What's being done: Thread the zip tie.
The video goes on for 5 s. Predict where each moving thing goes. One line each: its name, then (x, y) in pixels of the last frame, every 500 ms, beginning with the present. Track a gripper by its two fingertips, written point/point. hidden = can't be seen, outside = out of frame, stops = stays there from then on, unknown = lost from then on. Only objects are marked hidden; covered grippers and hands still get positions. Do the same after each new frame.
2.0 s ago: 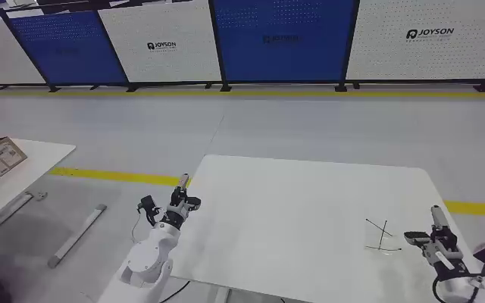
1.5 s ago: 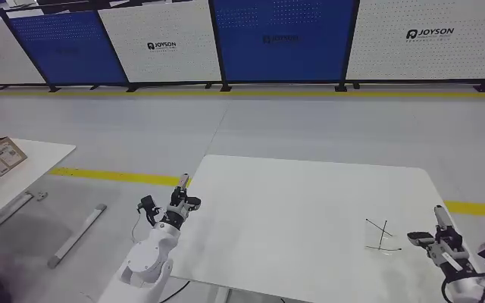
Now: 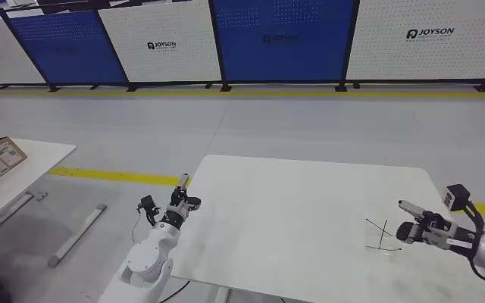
robot's right gripper: (401, 202)/(397, 231) (388, 200)/(394, 231) (403, 193)/(402, 225) (401, 209)/(411, 244) (397, 219)/(418, 252) (391, 225)/(418, 258) (388, 229)/(417, 258) (381, 237)/(415, 266) (385, 232)/(417, 262) (394, 245)/(410, 259) (396, 247)/(405, 254)

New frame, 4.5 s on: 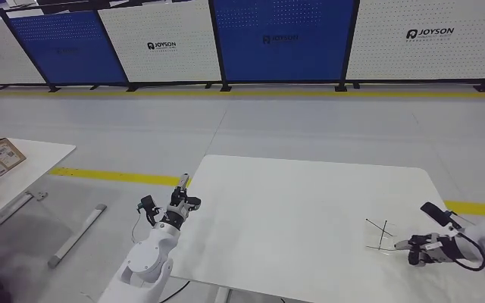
black zip tie: (383, 249) (383, 249) (385, 244) (387, 240) (393, 231) (388, 223) (358, 218) (351, 218) (344, 218) (337, 217) (328, 221)
robot's right gripper: (394, 245)/(410, 259) (396, 247)/(405, 254) (396, 246)/(401, 251) (400, 243)/(400, 244) (410, 233)/(410, 234) (405, 227)/(405, 227) (375, 220)/(375, 220) (375, 220)/(375, 220) (355, 217)/(355, 218) (353, 219)/(353, 219) (338, 223)/(338, 223)

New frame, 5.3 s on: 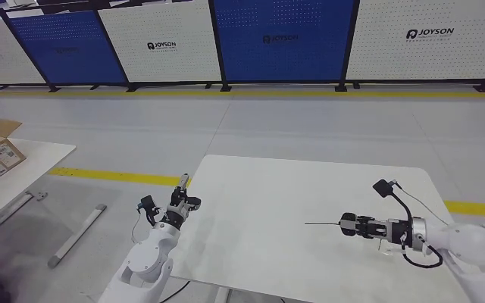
black zip tie: (323, 223) (308, 225) (307, 222) (306, 219) (305, 217) (306, 213) (305, 205) (304, 205) (299, 204) (296, 205) (289, 208)
robot's right gripper: (338, 223)/(338, 223) (324, 223)/(324, 223) (324, 223)/(324, 223) (320, 212)/(320, 212) (321, 215)/(321, 215) (321, 209)/(322, 209) (319, 205)/(319, 205) (318, 203)/(318, 202) (313, 203)/(313, 203) (311, 201)/(311, 201) (302, 208)/(302, 208)

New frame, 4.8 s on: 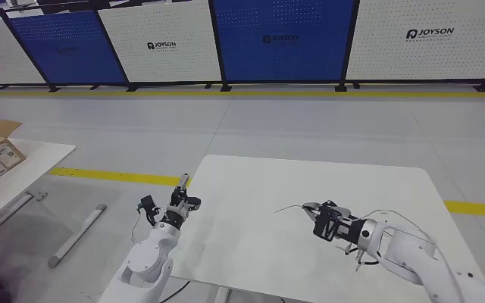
black zip tie: (289, 207) (289, 209) (289, 209) (285, 211) (279, 213) (279, 211) stops
robot's left gripper: (195, 198)/(186, 173) (195, 198)/(186, 173) (220, 219)/(211, 183) (224, 223)/(215, 187) (247, 230)/(241, 191) (251, 230)/(243, 190) (255, 221)/(245, 181) (272, 236)/(264, 193) (274, 234)/(263, 191) (278, 224)/(269, 192) (277, 207)/(277, 207)
robot's right gripper: (302, 206)/(302, 206) (302, 208)/(302, 208) (302, 208)/(302, 208) (300, 210)/(300, 209) (291, 209)/(291, 208) (290, 207)/(290, 207) (287, 209)/(287, 209) stops

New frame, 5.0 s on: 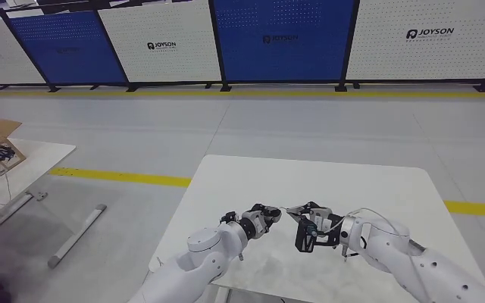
robot's right gripper: (287, 209)/(287, 209) (287, 210)/(288, 207) (298, 235)/(315, 191) (298, 238)/(316, 194) (297, 226)/(321, 196) (296, 216)/(317, 200) (304, 209)/(314, 213) (314, 208)/(312, 221) (310, 210)/(310, 224) (301, 209)/(300, 224) (299, 211)/(297, 228)

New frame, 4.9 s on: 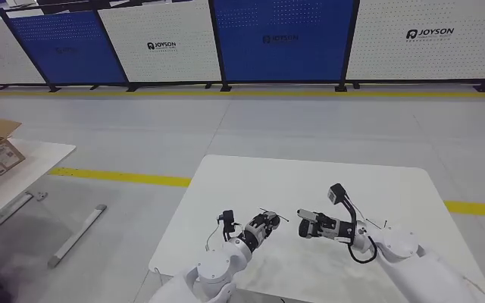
robot's left gripper: (275, 211)/(275, 211) (275, 212)/(275, 211) (278, 214)/(278, 213) (277, 213)/(277, 213) (278, 214)/(278, 213) (277, 213)/(277, 213) (276, 223)/(275, 203) (276, 229)/(275, 198) (275, 227)/(274, 196) (276, 226)/(274, 195) (278, 225)/(278, 201)
robot's right gripper: (299, 211)/(298, 227) (297, 210)/(296, 227) (289, 211)/(290, 228) (290, 212)/(291, 230) (286, 217)/(287, 225) (285, 220)/(285, 221) (286, 219)/(286, 219) (288, 223)/(288, 224) stops

